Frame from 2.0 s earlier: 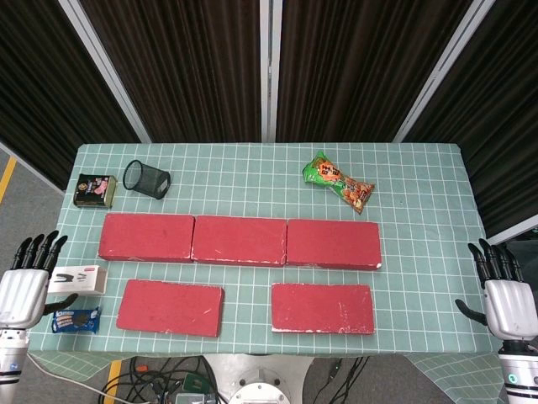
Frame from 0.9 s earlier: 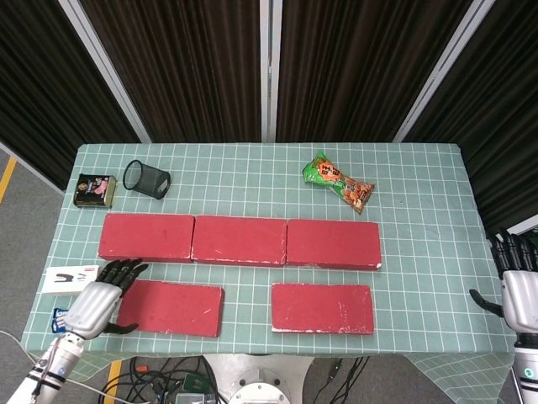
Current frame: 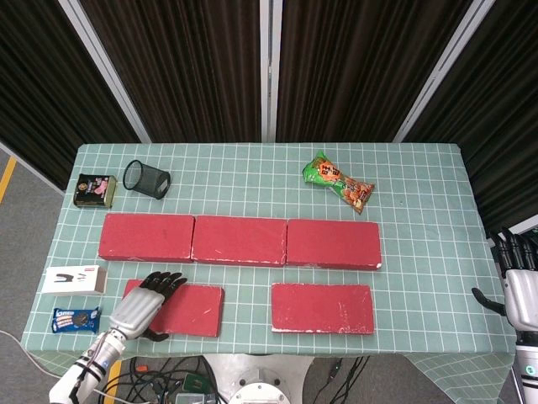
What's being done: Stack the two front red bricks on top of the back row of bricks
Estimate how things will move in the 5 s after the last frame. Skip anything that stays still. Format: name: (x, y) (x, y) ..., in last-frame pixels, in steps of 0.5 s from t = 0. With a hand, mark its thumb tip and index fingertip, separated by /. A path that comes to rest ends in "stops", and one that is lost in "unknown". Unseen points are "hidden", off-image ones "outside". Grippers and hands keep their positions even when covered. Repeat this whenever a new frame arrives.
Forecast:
red brick: (170, 308) (171, 305) (171, 305) (171, 306) (172, 303) (179, 264) (192, 241) (195, 236) stops
left robot hand: (167, 336)/(186, 279) (172, 333)/(191, 278) (177, 332)/(194, 277) (176, 333)/(193, 280) (177, 332)/(196, 277) (183, 292)/(202, 238) (197, 266)/(214, 215) (200, 260)/(217, 210) stops

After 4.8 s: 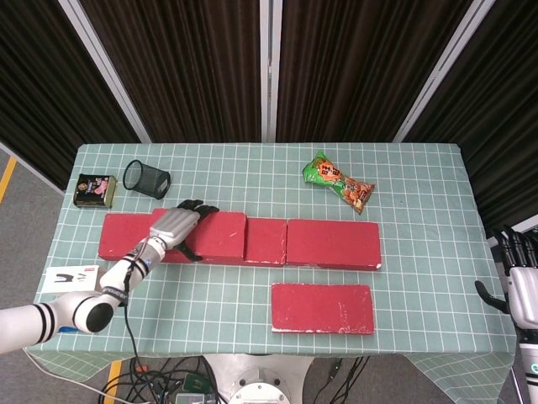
left robot hand: (201, 258)/(219, 210) (202, 259)/(219, 210) (200, 261)/(218, 210) (197, 260)/(214, 206) (150, 262)/(155, 200) (121, 279)/(121, 218) (104, 289)/(99, 228) (101, 291)/(94, 229) stops
right robot hand: (476, 282)/(493, 231) (475, 282)/(493, 231) (476, 282)/(493, 231) (473, 283)/(491, 232) (440, 309)/(442, 247) (385, 332)/(367, 275) (349, 341)/(322, 287) (339, 336)/(313, 283) (335, 335)/(309, 282) (334, 334)/(310, 281) (334, 332)/(311, 277)

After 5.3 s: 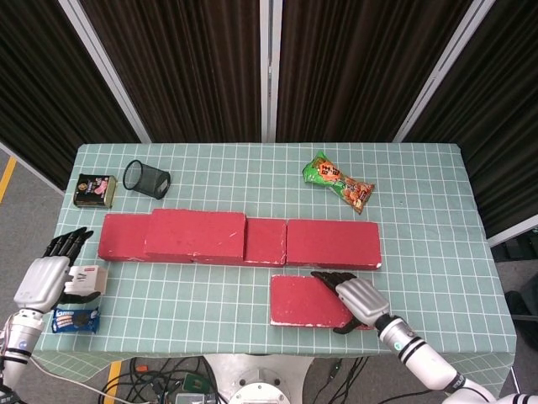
red brick: (322, 302) (315, 251) (307, 231) (296, 237) (294, 238) (293, 240) stops
left robot hand: (99, 293)/(92, 231) (97, 293)/(90, 231) (95, 294)/(88, 232) (94, 296)/(87, 235) (96, 297)/(88, 237) stops
right robot hand: (334, 330)/(312, 274) (330, 282)/(310, 223) (323, 259)/(302, 203) (311, 263)/(291, 209) (309, 263)/(287, 210) (307, 264)/(286, 211) stops

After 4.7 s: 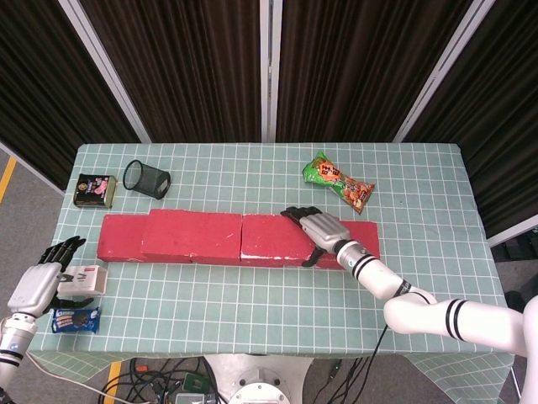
left robot hand: (92, 299)/(85, 240) (94, 299)/(85, 239) (96, 299)/(88, 239) (103, 299)/(97, 239) (101, 299)/(95, 240) (99, 300)/(93, 241) (99, 300)/(93, 241) (98, 300)/(92, 241) (98, 300)/(92, 241) (98, 300)/(91, 241) (101, 293)/(93, 234)
right robot hand: (303, 264)/(282, 213) (305, 265)/(285, 211) (324, 263)/(305, 204) (362, 247)/(351, 189) (353, 248)/(342, 192) (343, 247)/(333, 191) (342, 245)/(331, 190) (340, 244)/(329, 189) (340, 244)/(328, 189) (340, 244)/(328, 189) (348, 242)/(339, 187)

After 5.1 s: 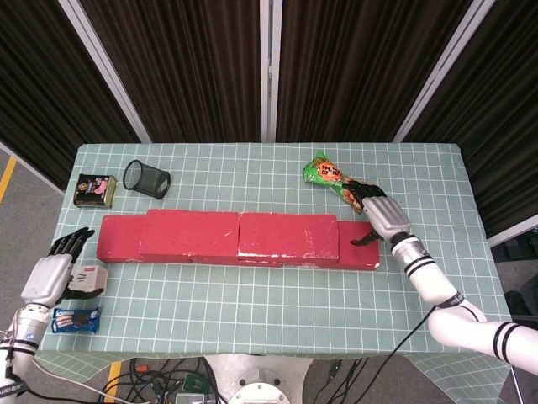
left robot hand: (103, 290)/(94, 231) (117, 265)/(107, 208) (128, 248)/(116, 194) (134, 248)/(123, 193) (138, 247)/(129, 192) (140, 247)/(131, 192) (140, 245)/(131, 190) (140, 244)/(132, 188) stops
right robot hand: (351, 242)/(343, 186) (362, 241)/(356, 184) (363, 242)/(357, 184) (364, 243)/(358, 185) (364, 244)/(358, 187) (362, 245)/(356, 188) (357, 246)/(351, 190) (350, 247)/(344, 191) (345, 249)/(337, 193) (343, 250)/(333, 195) (342, 251)/(331, 196)

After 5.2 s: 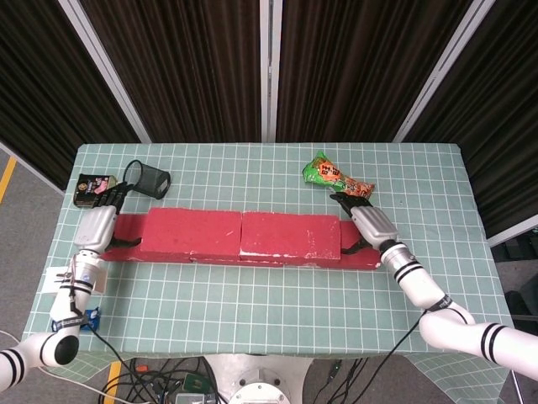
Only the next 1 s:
right robot hand: (341, 251)/(330, 196) (343, 250)/(334, 195) (350, 249)/(342, 192)

